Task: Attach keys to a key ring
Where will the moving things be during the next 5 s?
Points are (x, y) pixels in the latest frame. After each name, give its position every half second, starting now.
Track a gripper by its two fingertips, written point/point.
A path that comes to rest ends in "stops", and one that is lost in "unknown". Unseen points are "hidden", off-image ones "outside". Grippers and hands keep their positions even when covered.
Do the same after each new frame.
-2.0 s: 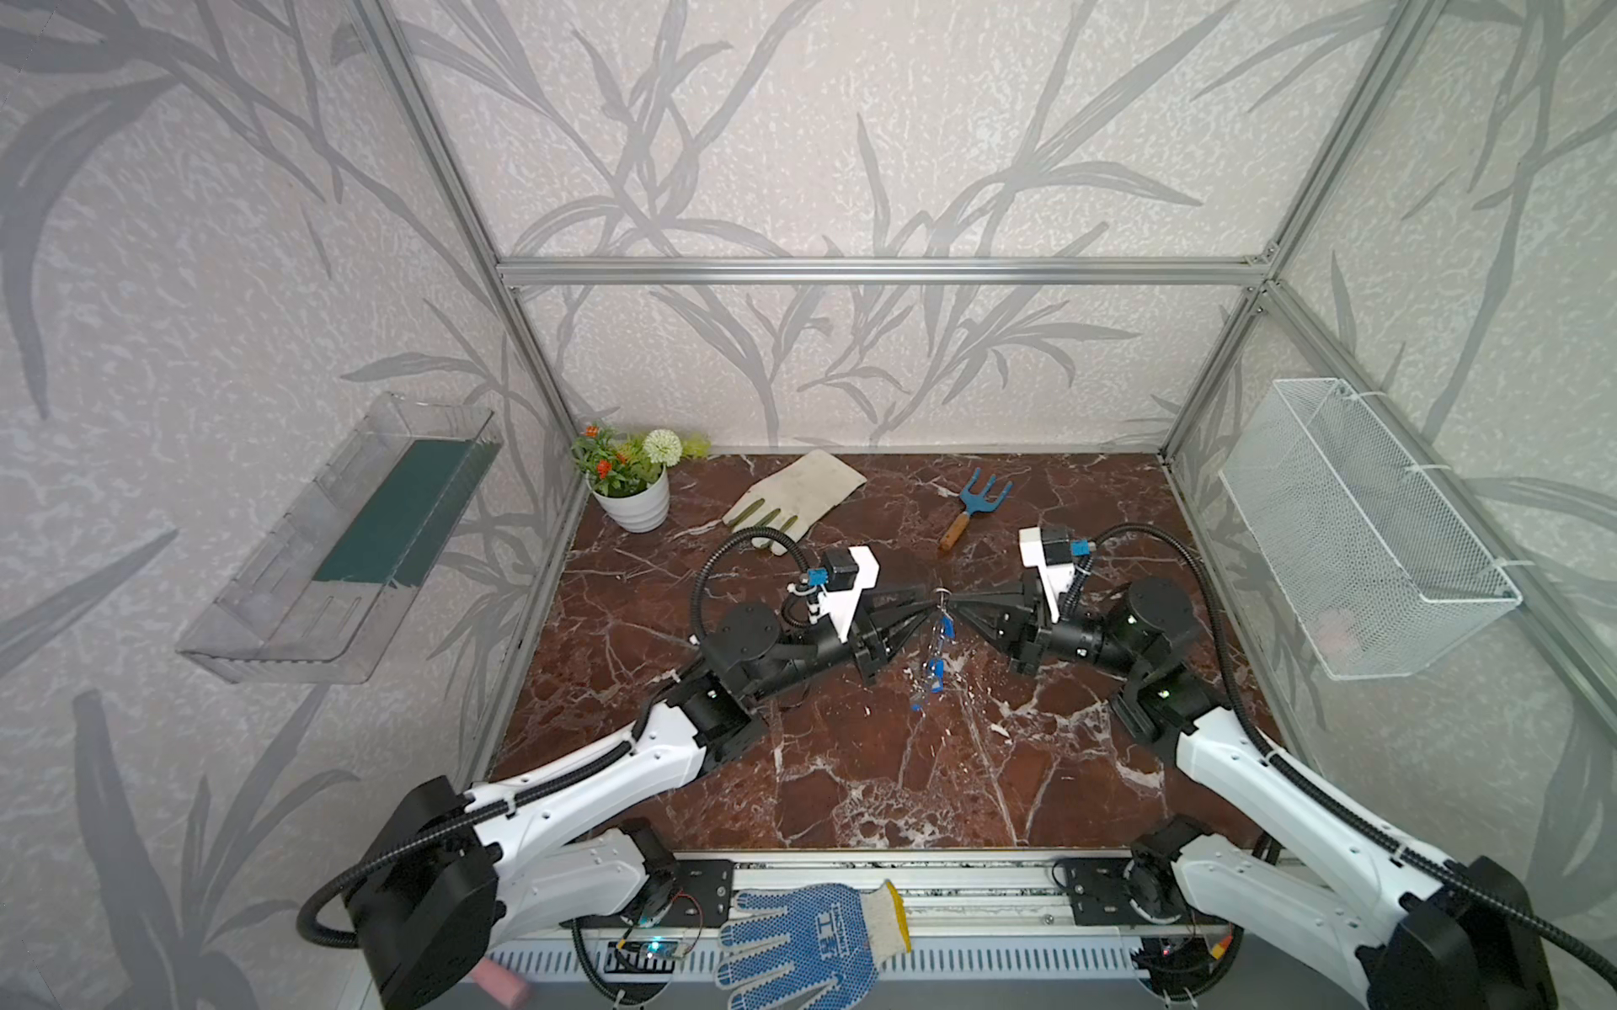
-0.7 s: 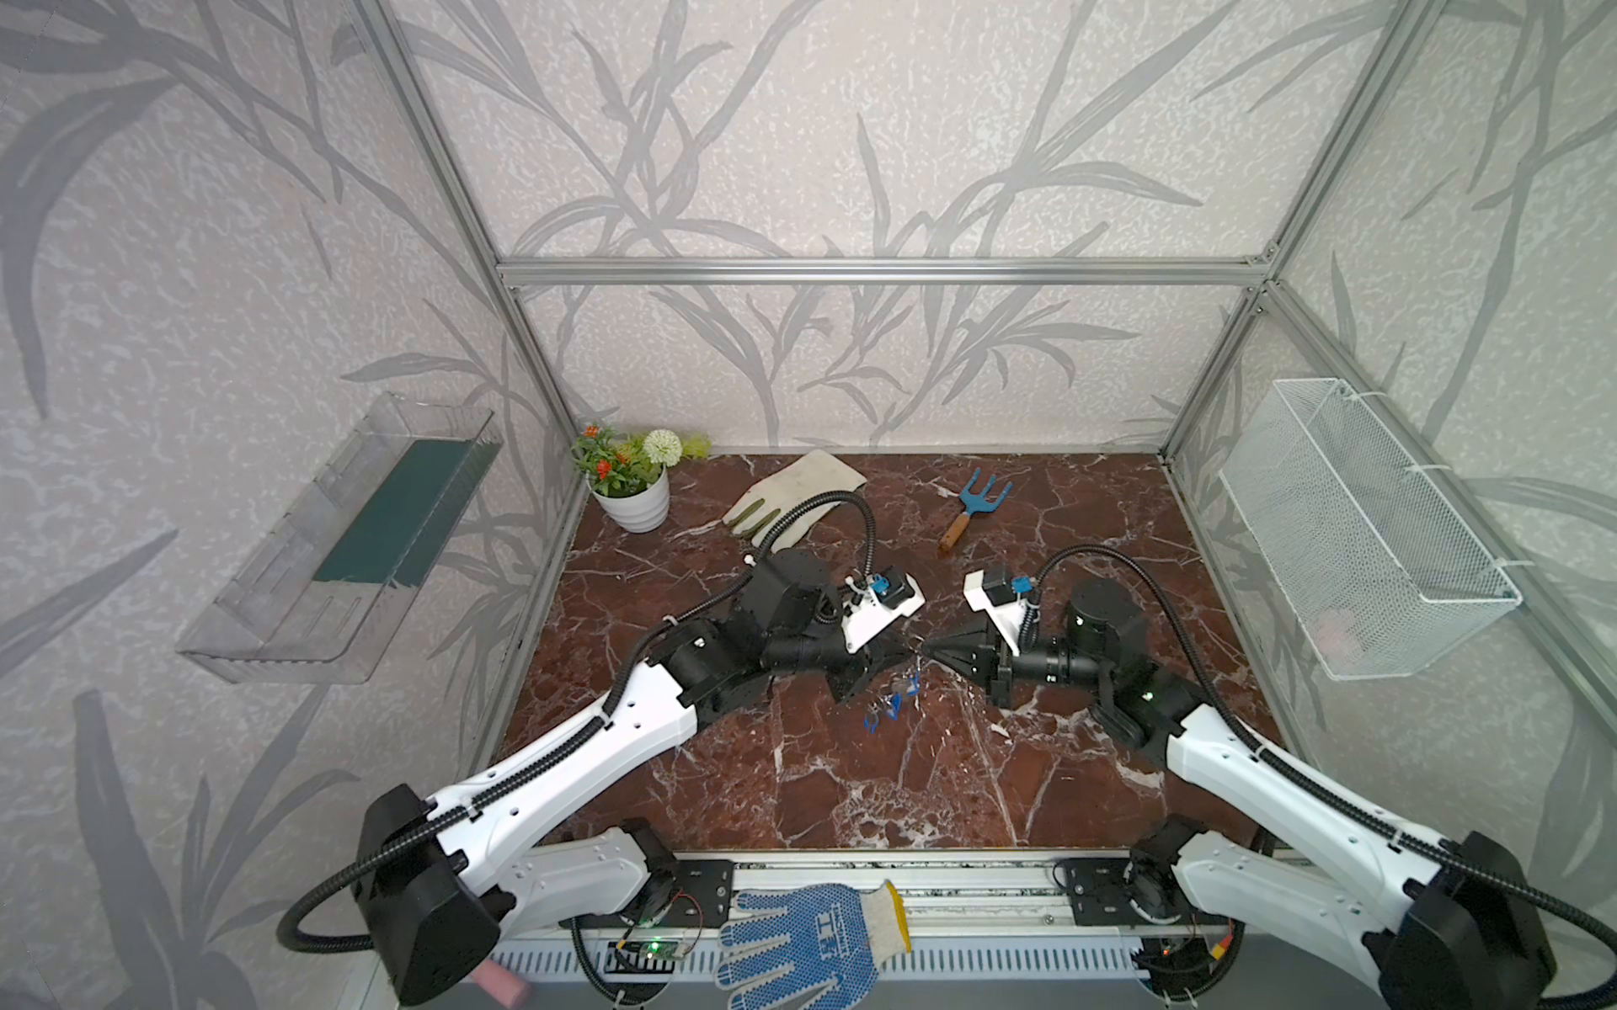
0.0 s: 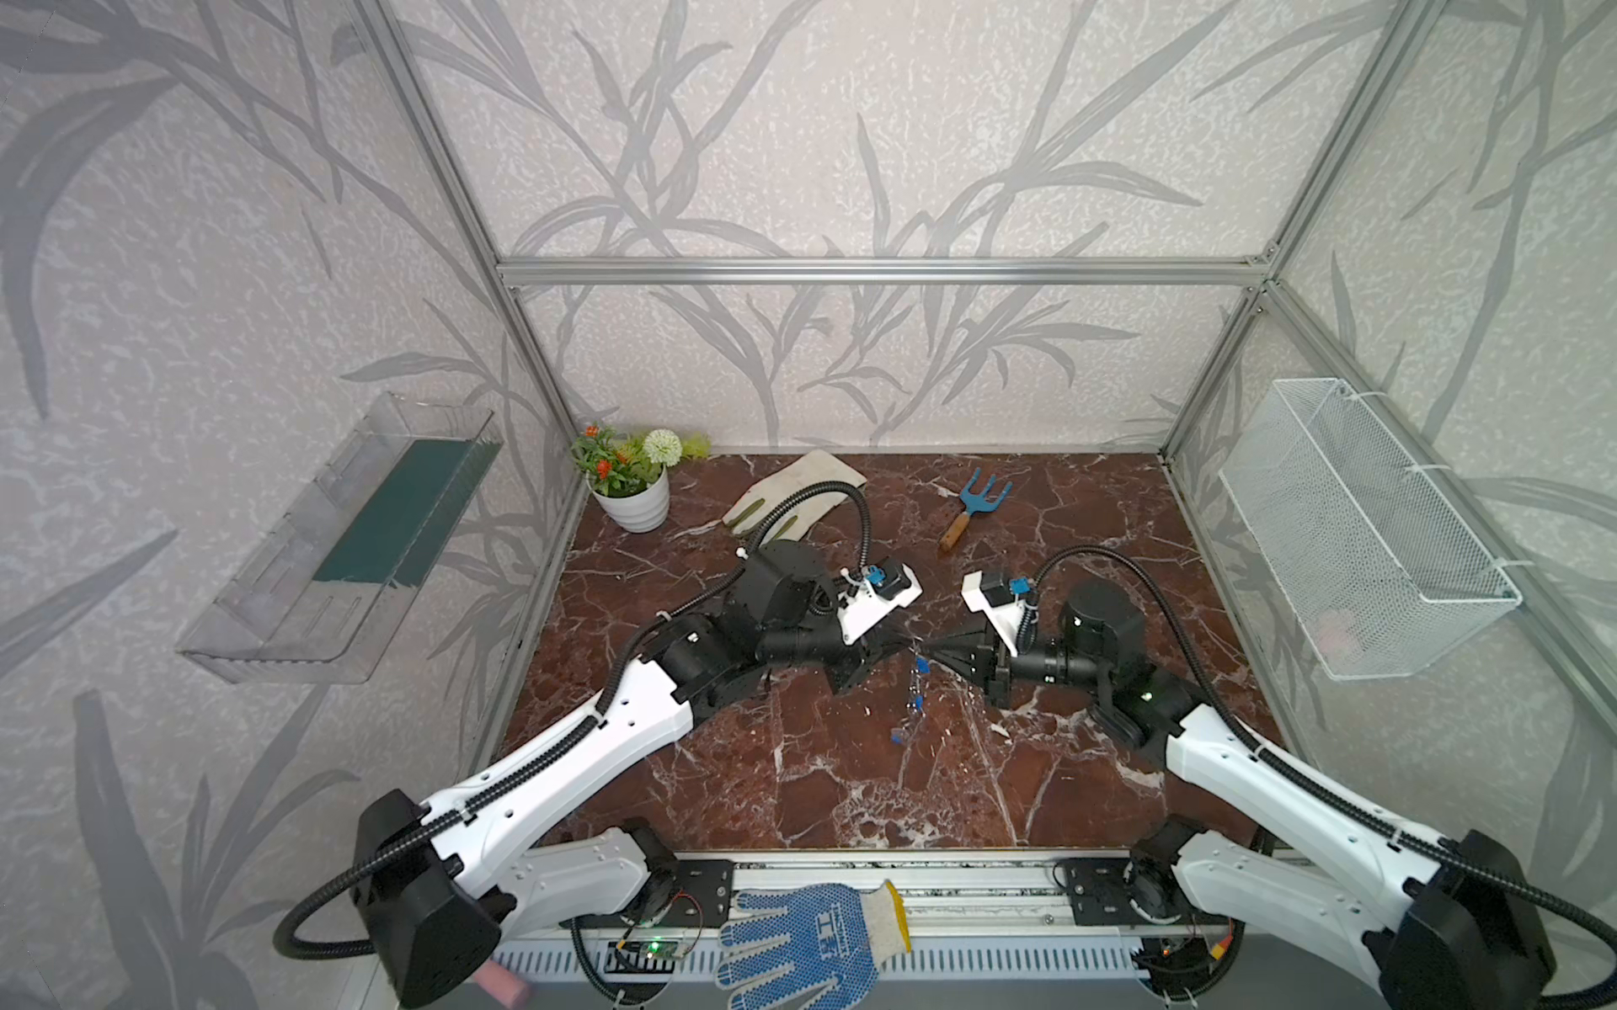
metal key ring plate: (915, 689) (915, 679) (915, 679) (925, 656) (925, 631) (935, 634) (939, 640) stops
blue-headed key: (922, 664) (920, 669) (922, 679) (925, 631) hidden (942, 616) (945, 614) hidden hidden (937, 616) (937, 624)
blue key tag: (902, 730) (910, 704) (907, 720) (915, 730) (932, 689) (935, 659) (937, 663) (924, 724) (920, 720) (922, 702) (925, 699)
left gripper: (915, 639)/(912, 646) (915, 644)/(912, 651) (917, 641)/(915, 649) (920, 609)/(920, 616) (935, 581)/(935, 588) (935, 593)/(935, 601) (939, 598)/(939, 605) (945, 599)/(945, 606) (940, 601)/(940, 609) stops
right gripper: (922, 644)/(922, 651) (920, 649)/(920, 656) (920, 644)/(920, 651) (945, 616)/(942, 629) (942, 609)/(940, 621) (947, 609)/(942, 624) (945, 609)/(940, 624) (947, 609)/(945, 621) (945, 611)/(942, 621) (945, 614)/(942, 624) (935, 621)/(935, 629)

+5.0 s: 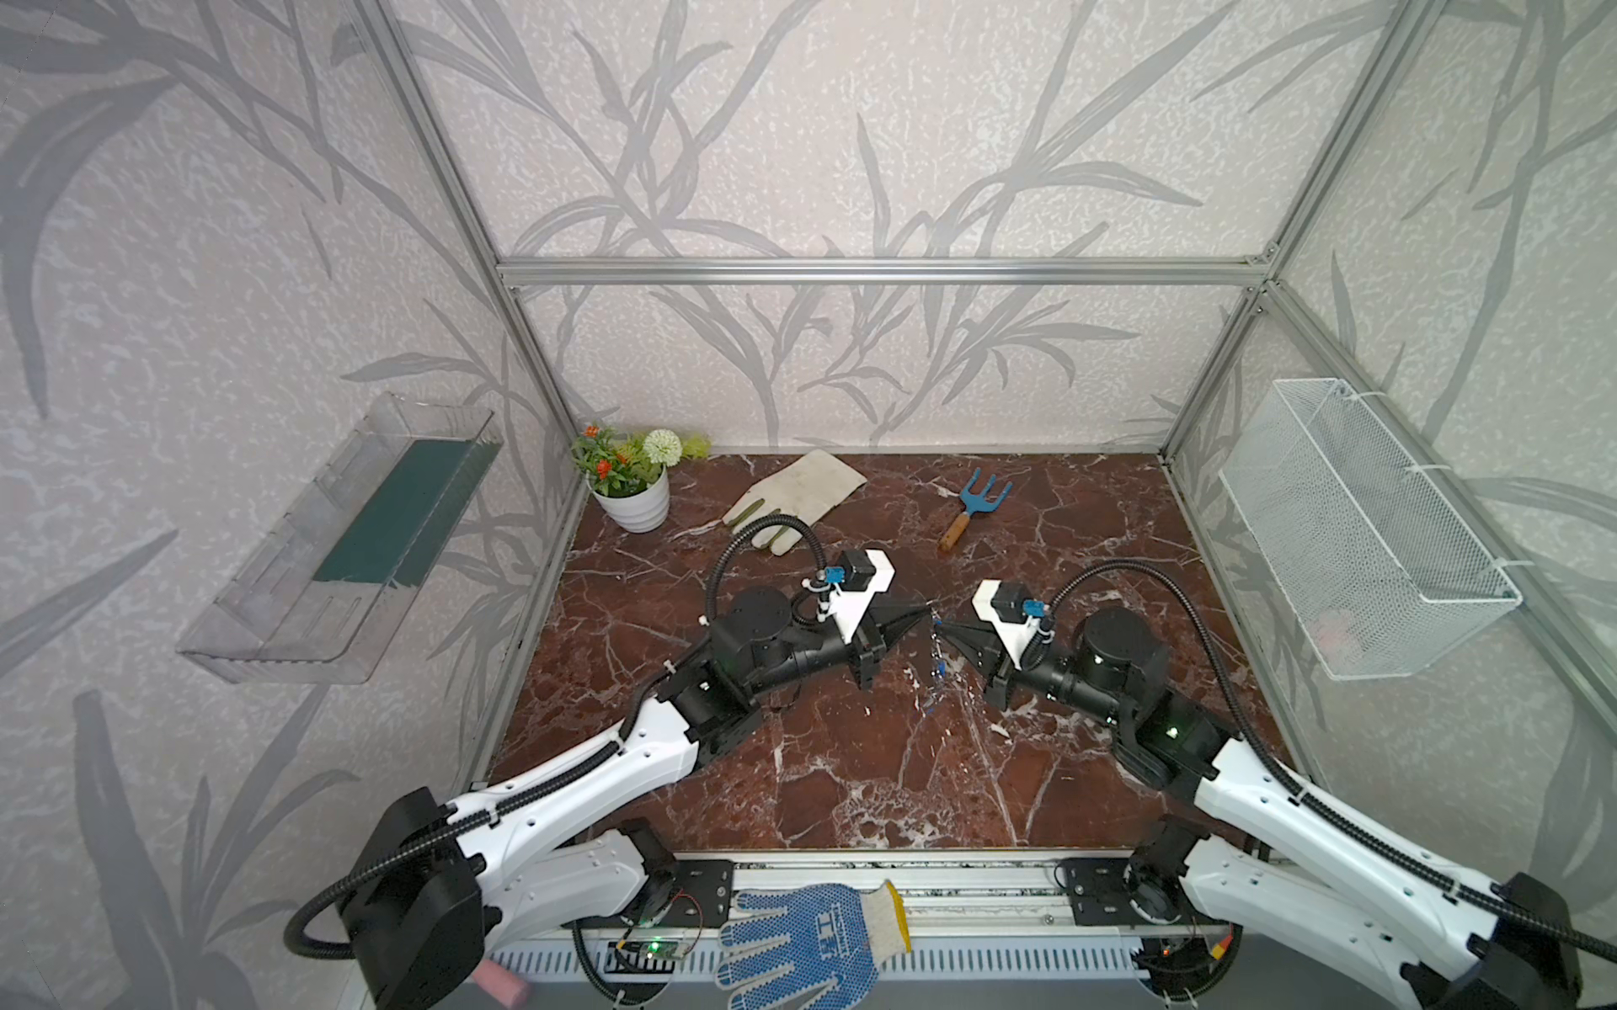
metal key ring plate: (940, 651) (937, 651) (942, 651) (931, 636) (849, 579) (832, 579) (847, 605) (877, 626) (889, 631) stops
blue-headed key: (937, 624) (942, 616) (947, 616) (930, 594) (855, 545) (805, 606) (802, 619) (808, 636) (824, 641) stops
blue key tag: (925, 699) (922, 707) (925, 704) (925, 696) (848, 607) (830, 600) (859, 613) (897, 649) (947, 674) stops
left gripper: (932, 603)/(932, 611) (930, 609)/(930, 616) (932, 611)/(932, 619) (885, 602)/(888, 612) (761, 588)/(810, 604) (736, 597)/(790, 617) (736, 598)/(789, 618) (738, 598)/(793, 616) (740, 598)/(796, 616) (773, 609)/(824, 606) (666, 580)/(746, 576)
right gripper: (935, 621)/(935, 629) (953, 614)/(950, 624) (958, 614)/(955, 624) (935, 587)/(930, 595) (860, 535)/(855, 543) (845, 545)/(840, 553) (880, 598)/(875, 606) (912, 619)/(907, 631) (917, 611)/(912, 629) (985, 654)/(980, 669) (1026, 625)/(1103, 616)

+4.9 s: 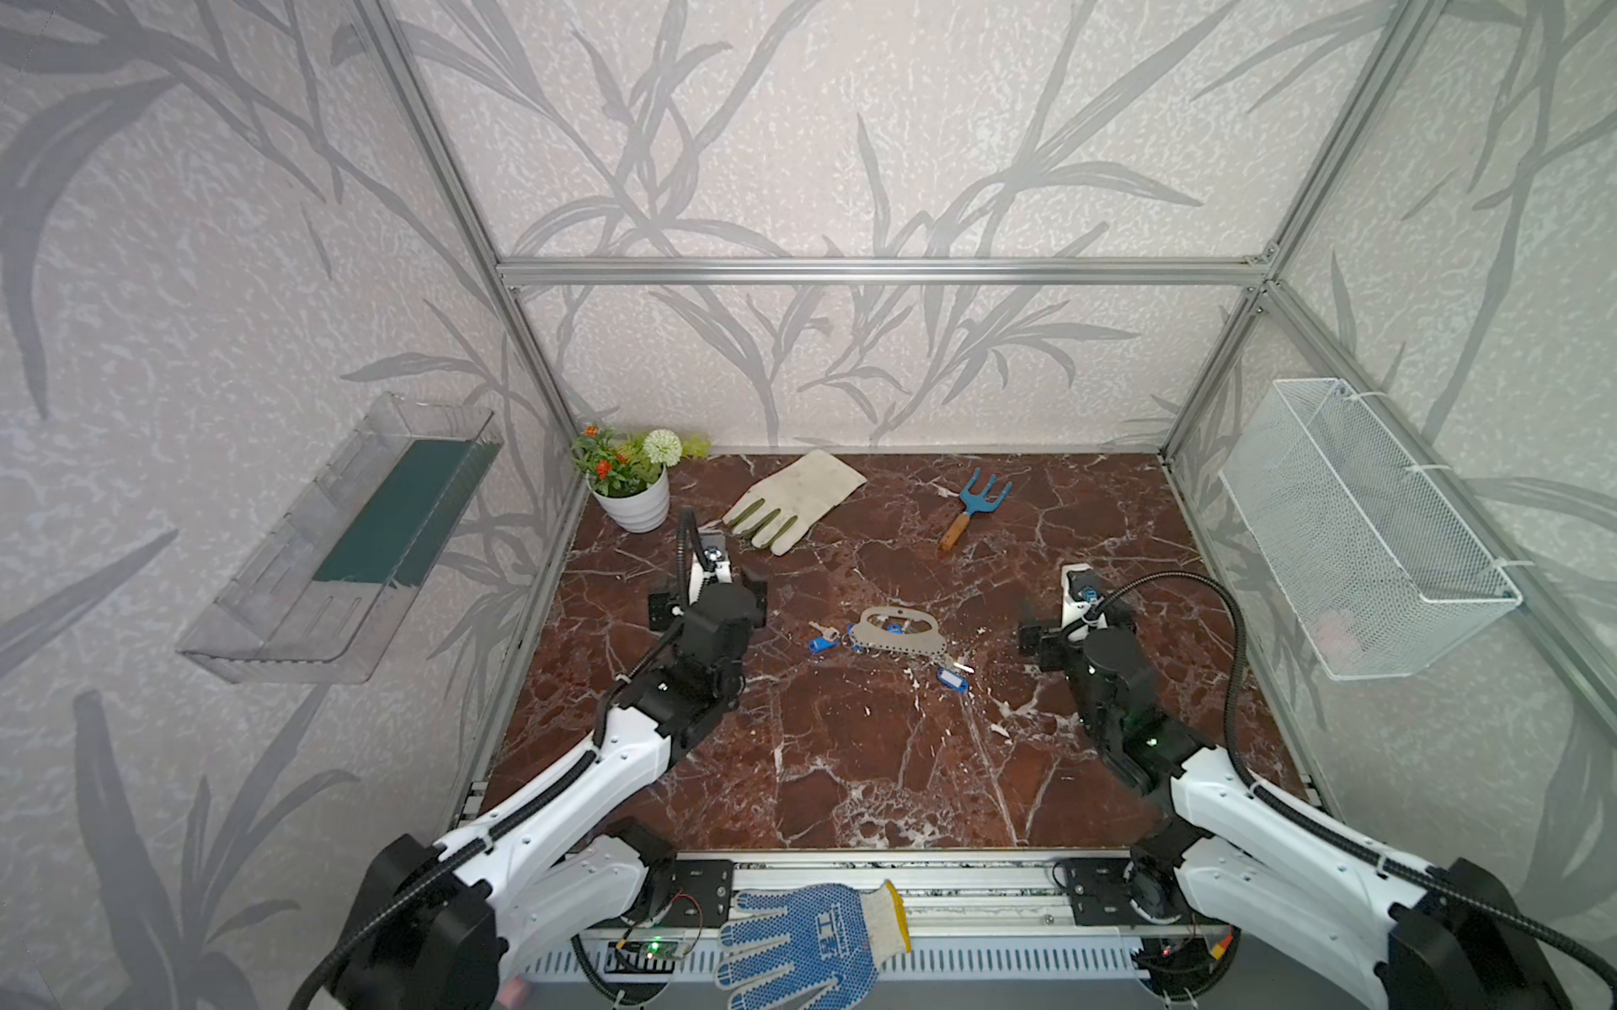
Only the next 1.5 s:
left gripper: (672, 578)/(753, 576) (642, 586)/(717, 576) (618, 596)/(694, 583) (624, 596)/(700, 583)

